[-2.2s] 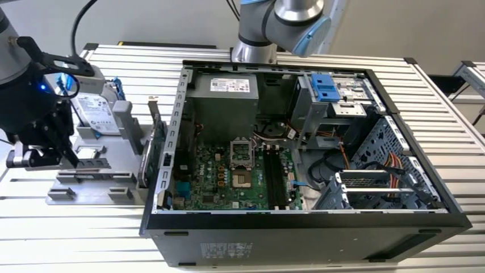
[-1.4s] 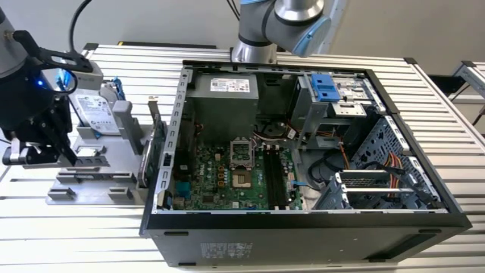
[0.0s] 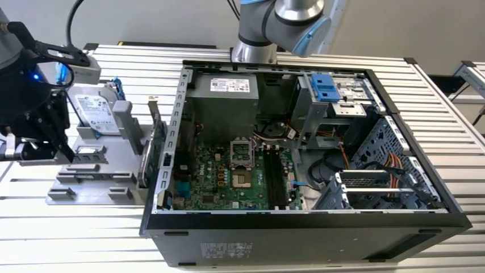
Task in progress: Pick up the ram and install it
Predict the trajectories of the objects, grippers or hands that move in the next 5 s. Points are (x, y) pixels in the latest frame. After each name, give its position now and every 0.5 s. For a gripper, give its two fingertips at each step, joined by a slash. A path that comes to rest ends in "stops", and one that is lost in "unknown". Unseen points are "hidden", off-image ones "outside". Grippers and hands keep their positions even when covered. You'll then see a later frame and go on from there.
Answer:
RAM stick: (59, 159) (58, 158) (57, 157) (56, 156) (56, 155) (56, 153) (55, 152) (54, 151) (53, 150) stops
gripper: (67, 159)/(67, 159) (66, 158)/(66, 158) (65, 157)/(65, 157) (64, 155)/(64, 155) (63, 154)/(63, 154) (62, 153)/(62, 153) (60, 152)/(60, 152) (59, 151)/(59, 151) (58, 150)/(58, 150) stops

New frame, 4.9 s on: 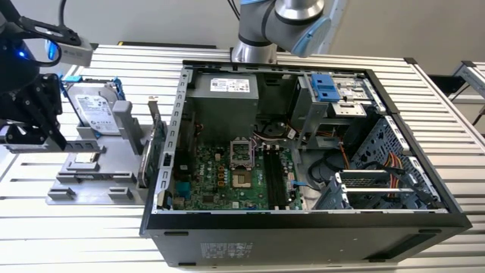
RAM stick: (53, 147) (53, 146) (53, 144) (53, 143) (52, 141) (52, 138) (51, 136) (50, 134) (48, 131) (47, 128) (47, 127)
gripper: (59, 147)/(59, 147) (59, 145)/(59, 145) (59, 144)/(59, 144) (60, 142)/(60, 142) (60, 141)/(60, 141) (59, 139)/(59, 139) (59, 137)/(59, 137) (58, 133)/(58, 133) (56, 131)/(56, 131) (55, 128)/(55, 128) (54, 126)/(54, 126)

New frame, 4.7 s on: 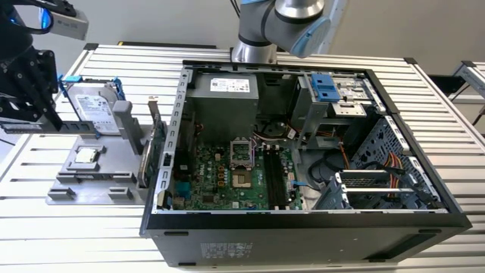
RAM stick: (47, 127) (47, 126) (47, 126) (48, 125) (51, 125) (56, 124) (61, 124) (67, 124) (72, 124) (76, 123) (79, 123)
gripper: (54, 127)/(54, 127) (54, 126)/(54, 126) (54, 125)/(54, 125) (56, 125)/(56, 125) (59, 125)/(59, 125) (64, 124)/(64, 124) (69, 124)/(69, 124) (74, 124)/(74, 124) (80, 124)/(80, 124) (85, 124)/(85, 124) (87, 123)/(87, 123)

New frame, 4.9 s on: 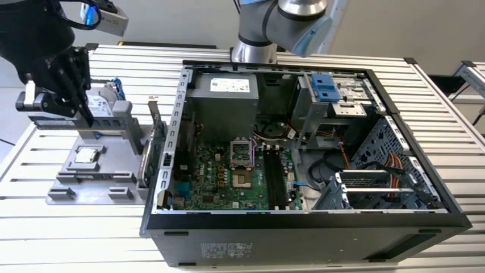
RAM stick: (79, 123) (80, 122) (83, 121) (87, 120) (92, 120) (96, 120) (100, 120) (104, 120) (109, 120) (113, 120) (118, 120)
gripper: (86, 123)/(86, 123) (88, 122)/(88, 122) (92, 121)/(92, 121) (96, 121)/(96, 121) (99, 121)/(99, 121) (103, 121)/(103, 121) (107, 120)/(107, 120) (111, 120)/(111, 120) (115, 120)/(115, 120) (120, 120)/(120, 120) (124, 120)/(124, 120)

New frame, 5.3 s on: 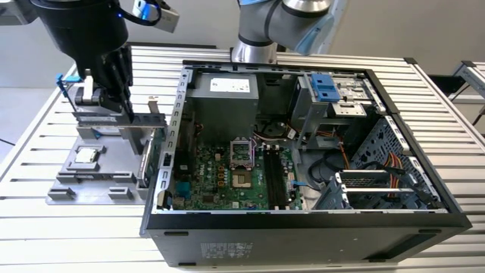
RAM stick: (120, 120) (125, 120) (129, 120) (132, 120) (135, 119) (139, 119) (142, 119) (146, 119) (149, 118) (153, 118) (156, 118)
gripper: (127, 120)/(127, 120) (131, 120)/(131, 120) (135, 119)/(135, 119) (139, 119)/(139, 119) (143, 119)/(143, 119) (147, 119)/(147, 119) (150, 119)/(150, 119) (154, 119)/(154, 119) (157, 119)/(157, 119) (160, 119)/(160, 119) (163, 118)/(163, 118)

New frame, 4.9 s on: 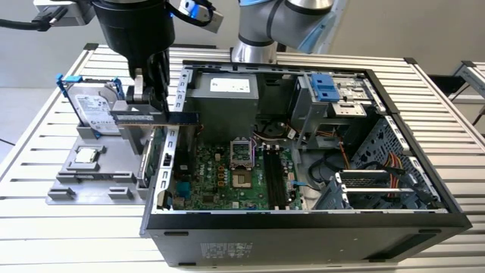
RAM stick: (155, 118) (159, 118) (162, 118) (164, 118) (166, 118) (168, 118) (170, 118) (174, 118) (177, 118) (182, 118) (187, 118)
gripper: (163, 118)/(163, 118) (165, 118)/(165, 118) (168, 118)/(168, 118) (170, 118)/(170, 118) (172, 118)/(172, 118) (175, 118)/(175, 118) (177, 118)/(177, 118) (180, 118)/(180, 118) (183, 118)/(183, 118) (188, 118)/(188, 118) (194, 118)/(194, 118)

